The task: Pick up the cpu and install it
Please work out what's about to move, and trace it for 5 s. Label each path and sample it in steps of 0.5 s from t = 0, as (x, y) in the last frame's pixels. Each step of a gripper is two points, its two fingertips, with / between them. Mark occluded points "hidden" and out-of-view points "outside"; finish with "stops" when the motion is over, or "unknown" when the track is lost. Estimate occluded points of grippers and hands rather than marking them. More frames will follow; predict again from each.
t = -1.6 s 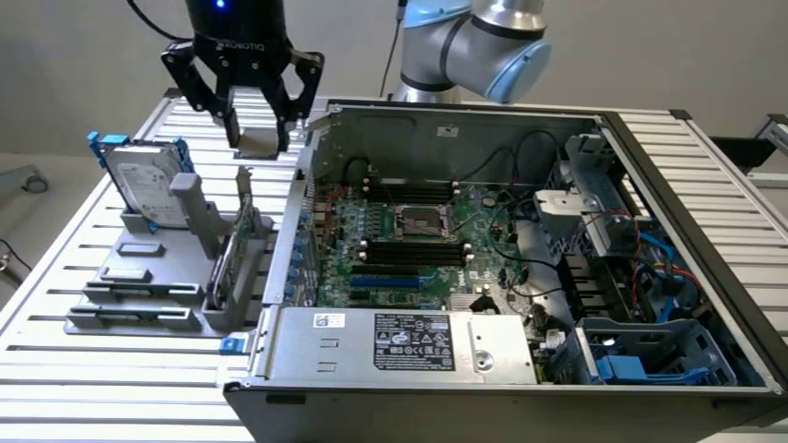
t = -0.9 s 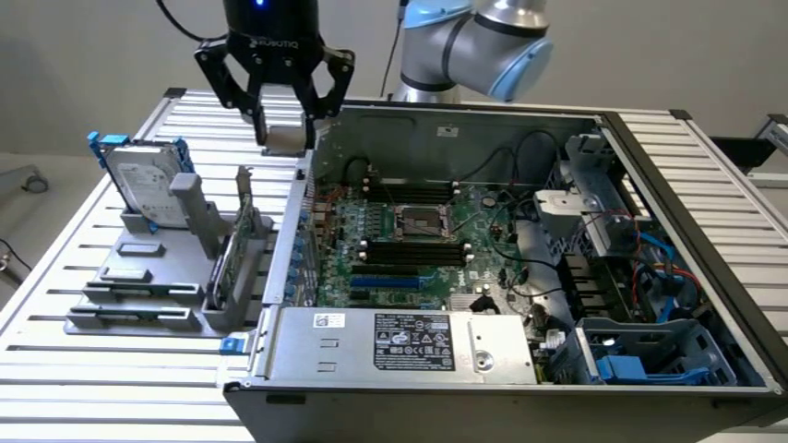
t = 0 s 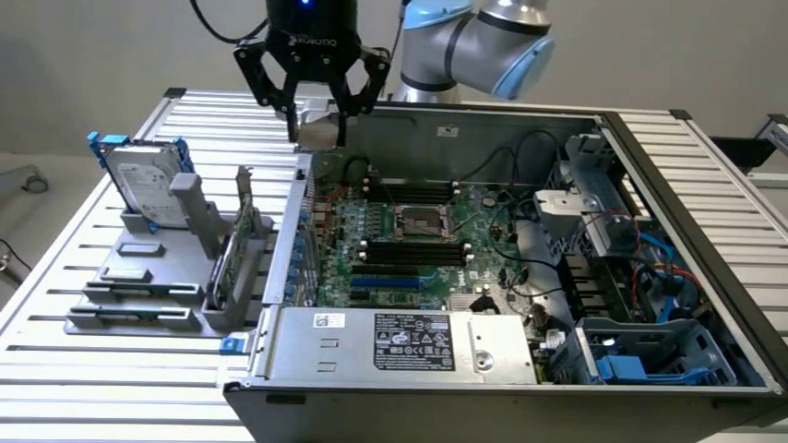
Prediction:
square silver CPU: (316, 137) (333, 134) (350, 132) (369, 132) (389, 132) (403, 133) (413, 136) (418, 140) (422, 144) (426, 148) (431, 153)
gripper: (340, 140)/(298, 138) (355, 138)/(314, 135) (371, 135)/(330, 133) (391, 135)/(351, 132) (410, 135)/(371, 133) (425, 137)/(387, 134) (432, 137)/(395, 134) (435, 139)/(400, 137) (440, 144)/(406, 142) (445, 150)/(411, 148) (447, 156)/(414, 154)

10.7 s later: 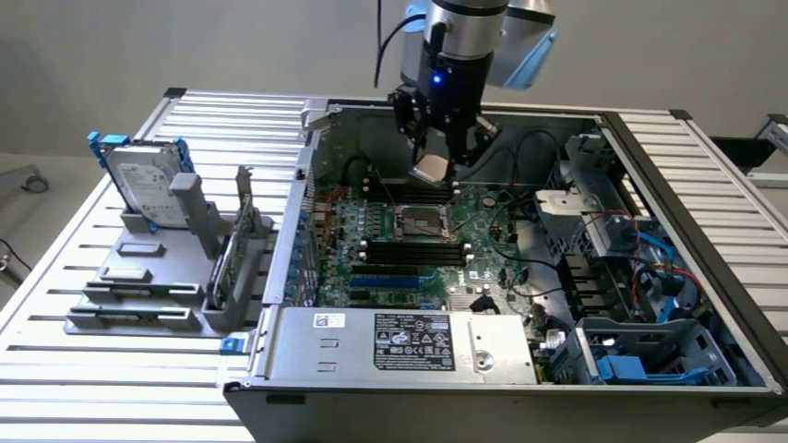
square silver CPU: (430, 170) (430, 171) (430, 172) (431, 173) (431, 174) (431, 176) (431, 177) (432, 179) (432, 181) (431, 185) (429, 189)
gripper: (447, 176)/(419, 162) (447, 177)/(420, 162) (447, 179)/(422, 162) (446, 181)/(424, 163) (446, 183)/(425, 163) (445, 185)/(427, 164) (444, 186)/(429, 165) (444, 188)/(431, 167) (442, 191)/(432, 168) (440, 195)/(431, 173) (437, 201)/(429, 178)

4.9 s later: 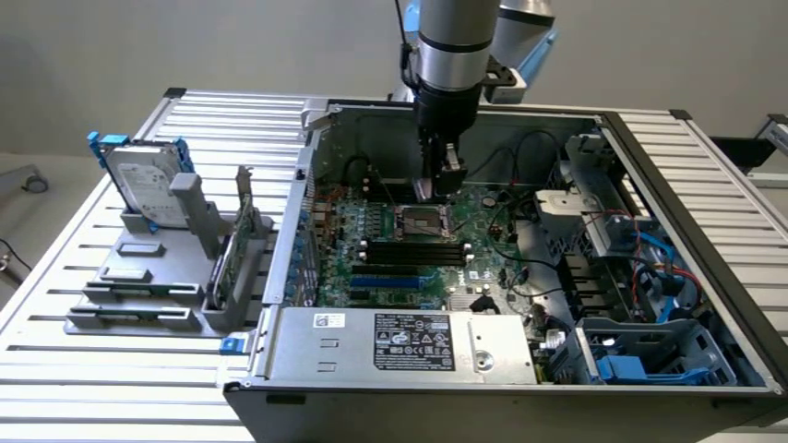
square silver CPU: (430, 188) (428, 194) (427, 199) (426, 203) (424, 208) (424, 211) stops
gripper: (437, 199)/(430, 177) (435, 205)/(429, 182) (433, 209)/(428, 187) (429, 214)/(425, 192) (425, 219)/(422, 197) (423, 222)/(421, 200) stops

